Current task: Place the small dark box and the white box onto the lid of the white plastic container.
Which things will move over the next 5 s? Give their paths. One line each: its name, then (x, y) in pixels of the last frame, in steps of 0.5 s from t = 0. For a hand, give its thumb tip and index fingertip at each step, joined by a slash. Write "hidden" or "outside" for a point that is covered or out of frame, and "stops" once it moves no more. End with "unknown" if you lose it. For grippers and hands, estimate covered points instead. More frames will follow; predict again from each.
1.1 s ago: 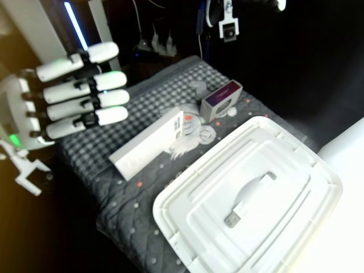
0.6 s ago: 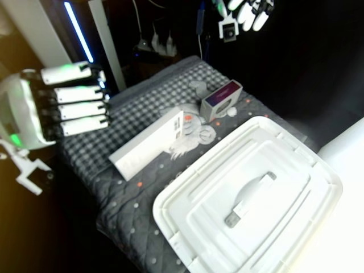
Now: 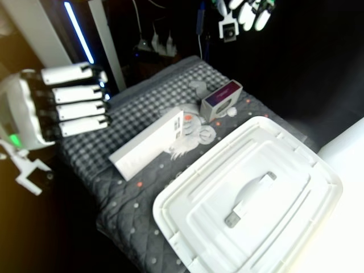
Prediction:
long white box: (148, 143) (148, 143) (148, 143) (148, 143) (150, 143) (155, 142) (149, 136) (153, 128) (176, 113) (209, 94) (240, 187)
small dark box: (221, 101) (221, 101) (221, 101) (221, 101) (221, 101) (221, 101) (216, 97) (219, 92) (242, 75) (276, 52) (293, 129)
left robot hand: (98, 76)/(105, 80) (98, 76)/(104, 80) (97, 72)/(113, 79) (104, 87)/(137, 98) (123, 120)/(159, 134) (135, 131)/(175, 147) (133, 139)/(159, 150) (134, 136)/(159, 145) (154, 111)/(184, 125) (185, 71)/(225, 97) (190, 117)/(259, 113)
right robot hand: (223, 15)/(232, 7) (223, 14)/(231, 8) (221, 13)/(243, 5) (210, 32)/(255, 27) (199, 70)/(243, 78) (198, 87)/(233, 106) (206, 91)/(217, 112) (211, 84)/(220, 106) (229, 62)/(248, 87) (255, 31)/(289, 60) (235, 95)/(288, 102)

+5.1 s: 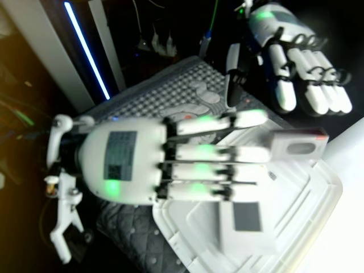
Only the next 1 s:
long white box: (246, 206) (248, 210) (250, 214)
left robot hand: (191, 126)/(266, 116) (167, 116)/(224, 101) (143, 106)/(183, 86)
right robot hand: (231, 107)/(287, 111) (213, 89)/(257, 75) (195, 71)/(227, 39)

